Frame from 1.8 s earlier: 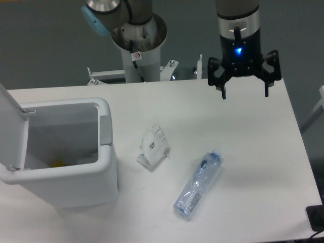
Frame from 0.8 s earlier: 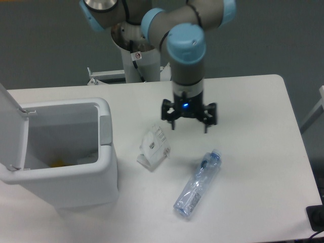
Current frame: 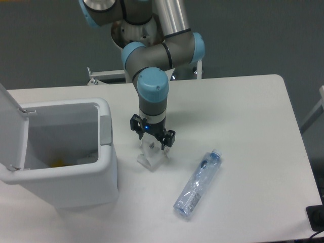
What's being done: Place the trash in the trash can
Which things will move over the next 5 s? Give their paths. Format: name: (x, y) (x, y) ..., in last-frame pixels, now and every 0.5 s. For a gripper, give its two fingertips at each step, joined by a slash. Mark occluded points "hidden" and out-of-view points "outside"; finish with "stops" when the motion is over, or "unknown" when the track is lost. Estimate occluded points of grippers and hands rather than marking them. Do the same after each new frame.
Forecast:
white plastic wrapper: (153, 149) (159, 153) (168, 148) (165, 146) (129, 147) (93, 147) (78, 153) (79, 158) stops
gripper: (163, 148)/(140, 137) (156, 146)/(156, 146) (174, 138)/(174, 138) (182, 130)/(182, 130) (134, 97)/(134, 97) (69, 111)/(60, 108) (85, 111)/(41, 97) (175, 136)/(133, 132) (228, 176)/(192, 172) (209, 197)/(182, 186) (202, 202)/(176, 190)

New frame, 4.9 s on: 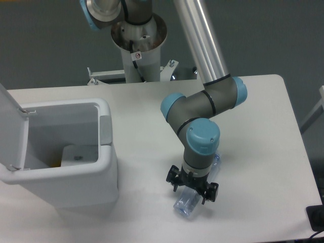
clear plastic bottle: (198, 184) (198, 184) (195, 183) (195, 182) (199, 182) (190, 176) (160, 166) (78, 151) (40, 148) (55, 160) (54, 163)
gripper: (203, 201)/(177, 190) (202, 200)/(176, 189) (199, 200)/(180, 191) (198, 199)/(181, 192) (199, 200)/(182, 192) (216, 206)/(191, 202) (184, 178)/(151, 173) (86, 162)/(52, 152) (44, 159)/(14, 147) (49, 152)/(6, 134) (170, 140)/(122, 135)

